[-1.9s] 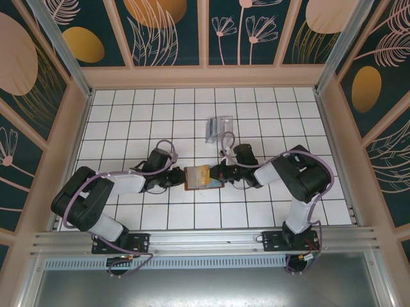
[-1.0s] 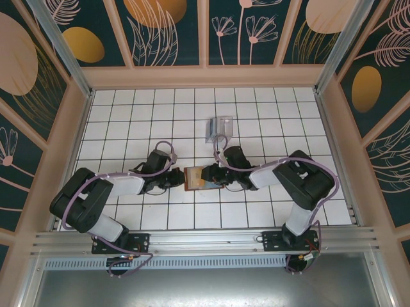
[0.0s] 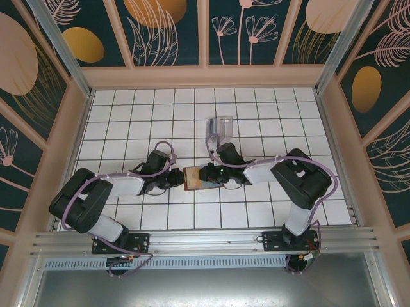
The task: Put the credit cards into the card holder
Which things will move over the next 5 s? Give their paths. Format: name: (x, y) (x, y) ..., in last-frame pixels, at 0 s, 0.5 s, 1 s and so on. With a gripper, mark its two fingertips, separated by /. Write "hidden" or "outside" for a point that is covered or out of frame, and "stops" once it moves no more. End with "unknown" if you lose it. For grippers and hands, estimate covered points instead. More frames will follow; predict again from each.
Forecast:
brown leather card holder: (203, 178) (201, 177) (200, 176) (198, 176) stops
robot's left gripper: (184, 179)/(185, 179) (177, 171)/(179, 171) (177, 177)/(181, 176) (178, 177)/(182, 176) (178, 177)/(181, 177) (174, 176)/(178, 176) (172, 173)/(177, 173) (160, 160)/(171, 159) (158, 161)/(169, 159) (155, 164)/(167, 162) (154, 165)/(166, 163)
robot's right gripper: (199, 177)/(201, 177) (204, 172)/(210, 172) (207, 180)/(214, 181) (198, 179)/(205, 180) (192, 178)/(197, 179) (185, 174)/(190, 175) (189, 171)/(194, 171) (212, 127)/(226, 129) (214, 126)/(227, 126) (219, 123)/(230, 122) (222, 125)/(233, 123)

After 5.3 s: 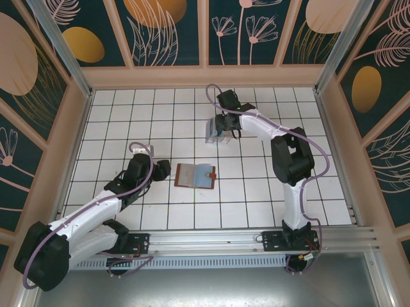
robot's right gripper: (221, 125)/(231, 123) (222, 124)/(232, 123) (223, 124)/(231, 123) (221, 126)/(228, 125) (216, 127)/(223, 127) (215, 128)/(222, 128) (216, 125)/(221, 125) (221, 123)/(228, 123) (224, 125)/(229, 125) (226, 127)/(228, 127) (228, 122)/(228, 122)

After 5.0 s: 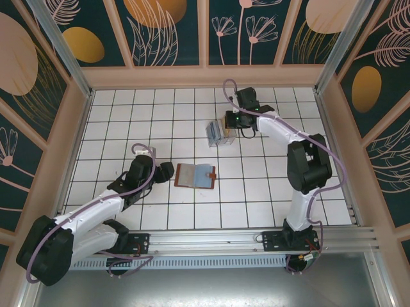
orange credit card: (226, 126) (218, 148) (210, 162) (203, 176) (200, 181) (202, 180) (203, 179) (201, 179) (199, 178) (197, 175) (192, 172)
robot's left gripper: (156, 168)/(170, 165) (162, 172)/(175, 170) (167, 177)/(179, 175) (170, 176)/(179, 175) (169, 178)/(179, 177) stops
robot's right gripper: (227, 122)/(228, 122) (220, 146)/(220, 146) (204, 172)/(204, 172) (202, 176)/(202, 176) (204, 176)/(204, 176) (208, 176)/(208, 176) (205, 176)/(205, 176) (205, 173)/(205, 173) (203, 175)/(203, 175) (202, 170)/(202, 170) (197, 169)/(197, 169)

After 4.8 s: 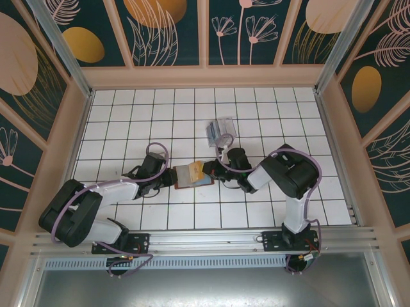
orange credit card: (195, 171) (193, 173) (191, 175) (190, 176) (189, 177) (186, 178) (182, 180) (182, 180) stops
robot's right gripper: (201, 168)/(201, 168) (198, 171)/(198, 171) (196, 172)/(196, 172) (192, 174)/(194, 175) (194, 175)/(197, 176) (187, 179)/(189, 179) (187, 179)/(191, 179) (187, 181)/(190, 181) (188, 178)/(194, 178) (200, 177)/(210, 176) (202, 178)/(213, 178)

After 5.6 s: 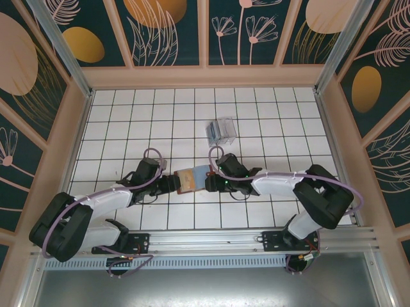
brown leather card holder: (194, 179) (188, 177) (186, 175) (192, 174) (196, 174) (195, 174) (194, 173) (193, 174) (193, 175) (195, 175) (191, 172)
robot's left gripper: (172, 185)/(180, 183) (173, 184)/(181, 182) (177, 173)/(183, 172) (184, 172)/(191, 171) (185, 175)/(194, 175) (182, 169)/(191, 169) (182, 169)/(188, 169) (180, 167)/(183, 167) (181, 168)/(183, 168) (180, 170)/(181, 169) (174, 169)/(175, 169)
robot's right gripper: (208, 185)/(218, 185) (201, 183)/(209, 183) (191, 185)/(197, 185) (192, 185)/(198, 185) (202, 182)/(209, 183) (206, 178)/(213, 177) (204, 179)/(211, 173) (202, 181)/(208, 175) (202, 183)/(207, 176) (208, 179)/(210, 176) (208, 171)/(212, 168)

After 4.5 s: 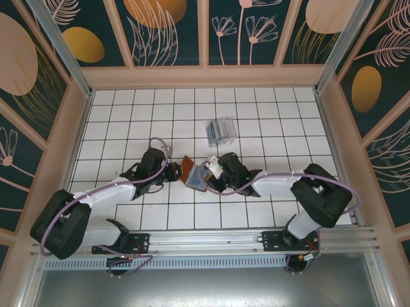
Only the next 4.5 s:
brown leather card holder: (195, 175) (191, 172) (192, 175) (192, 175) (193, 176) (193, 176) (204, 177) stops
robot's left gripper: (180, 169)/(181, 169) (174, 169)/(175, 169) (176, 171)/(176, 171) (176, 169)/(177, 169) (177, 171)/(177, 171) (177, 171)/(177, 171) (197, 173)/(200, 174) (208, 178)/(213, 180) (203, 172)/(209, 173) (200, 174)/(203, 174)
robot's right gripper: (208, 179)/(210, 177) (208, 171)/(212, 169) (205, 174)/(212, 170) (199, 165)/(213, 169) (203, 170)/(213, 174) (208, 174)/(208, 174) (213, 171)/(213, 171) (218, 168)/(218, 168) (218, 169)/(218, 169) (215, 167)/(215, 167)

